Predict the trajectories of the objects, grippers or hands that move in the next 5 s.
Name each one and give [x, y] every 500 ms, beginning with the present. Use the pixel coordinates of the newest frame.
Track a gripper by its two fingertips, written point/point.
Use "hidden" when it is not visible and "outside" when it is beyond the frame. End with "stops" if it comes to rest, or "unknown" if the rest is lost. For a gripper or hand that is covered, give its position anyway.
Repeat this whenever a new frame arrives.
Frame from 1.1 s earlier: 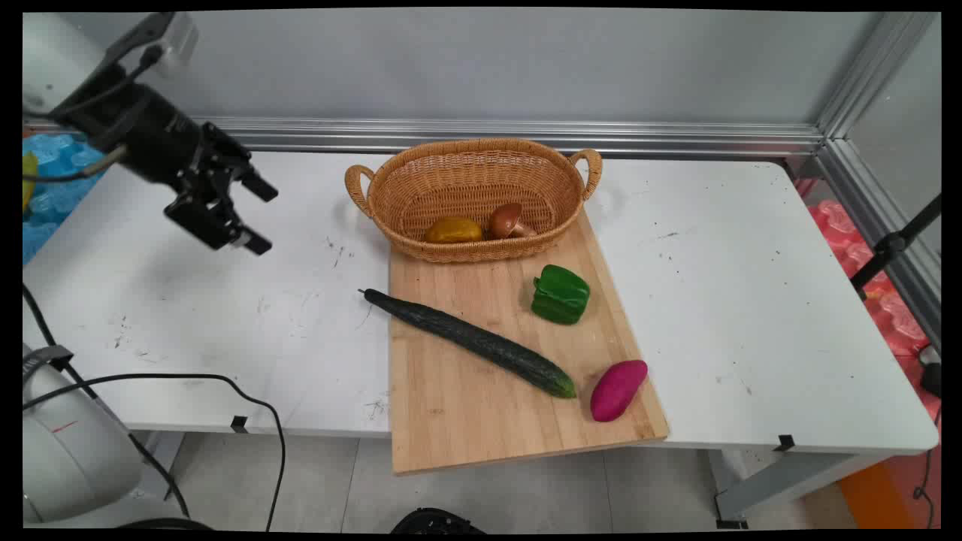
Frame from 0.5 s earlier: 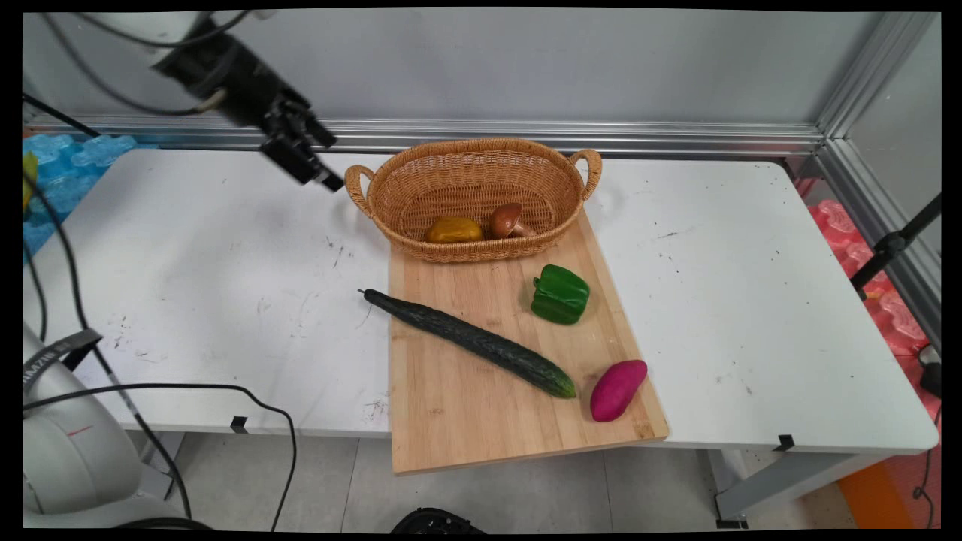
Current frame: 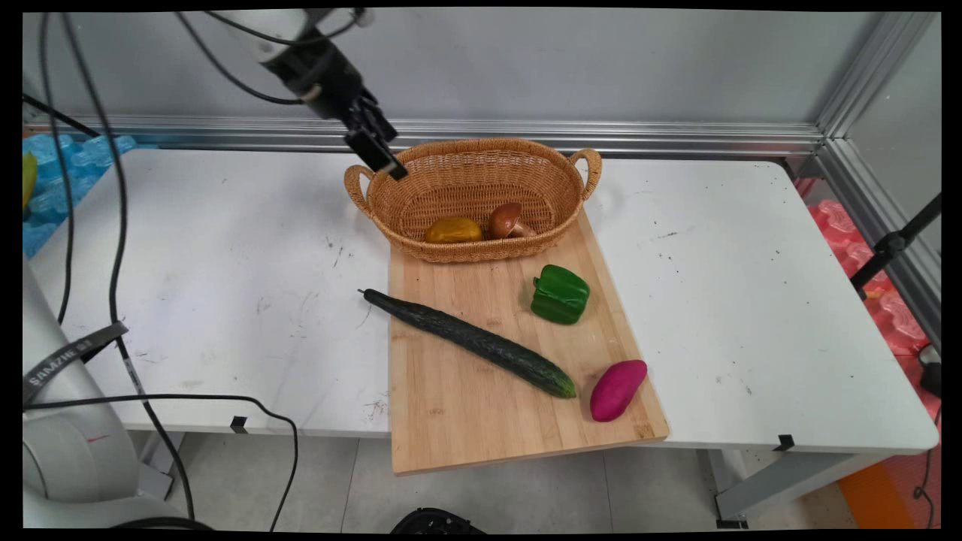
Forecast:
yellow potato: [454, 231] [454, 231] [454, 231] [454, 224] [453, 215] [450, 202] [434, 186] [416, 212] [420, 268] [424, 323] [427, 364]
black robot gripper: [403, 176]/[394, 137] [434, 203]/[428, 166] [450, 230]/[445, 195] [457, 233]/[452, 199] [460, 227]/[455, 194] [460, 217]/[455, 184] [444, 203]/[441, 166] [424, 233]/[425, 191] [424, 291]/[433, 249] [424, 349]/[441, 307] [424, 392]/[446, 350]

